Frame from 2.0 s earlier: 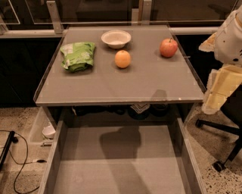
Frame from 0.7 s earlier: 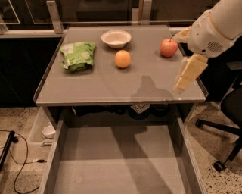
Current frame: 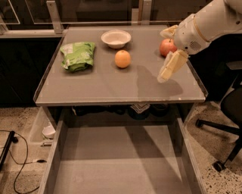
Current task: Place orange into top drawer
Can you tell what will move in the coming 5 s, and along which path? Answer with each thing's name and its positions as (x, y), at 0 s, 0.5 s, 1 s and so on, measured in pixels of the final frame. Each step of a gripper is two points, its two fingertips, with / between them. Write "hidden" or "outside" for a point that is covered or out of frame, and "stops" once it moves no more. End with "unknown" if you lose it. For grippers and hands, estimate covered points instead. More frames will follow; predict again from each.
robot gripper: (160, 34)/(161, 80) (156, 36)/(155, 81) (145, 39)/(143, 78) (135, 41)/(133, 75) (128, 43)/(125, 74) (126, 46)/(123, 75) (124, 48)/(121, 73) (122, 53)/(120, 69) stops

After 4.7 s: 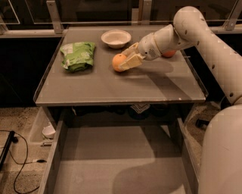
orange: (120, 63) (121, 63) (127, 66) (141, 78) (154, 92) (168, 107) (169, 117) (160, 129) (146, 155) (139, 160) (135, 158)
robot gripper: (121, 55)/(119, 67) (122, 55)/(120, 69) (128, 56)/(127, 72) (142, 67)/(140, 86) (156, 79)/(153, 102) (170, 93)/(166, 119) (171, 102)/(167, 129) (161, 116)/(157, 141) (147, 142)/(143, 165) (140, 149)/(137, 170) (136, 147)/(132, 167)

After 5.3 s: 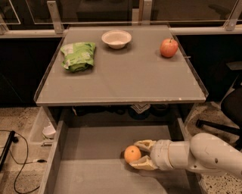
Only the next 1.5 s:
robot gripper: (134, 144)/(130, 163) (134, 144)/(130, 163) (134, 144)/(129, 164) (137, 138)/(130, 172)

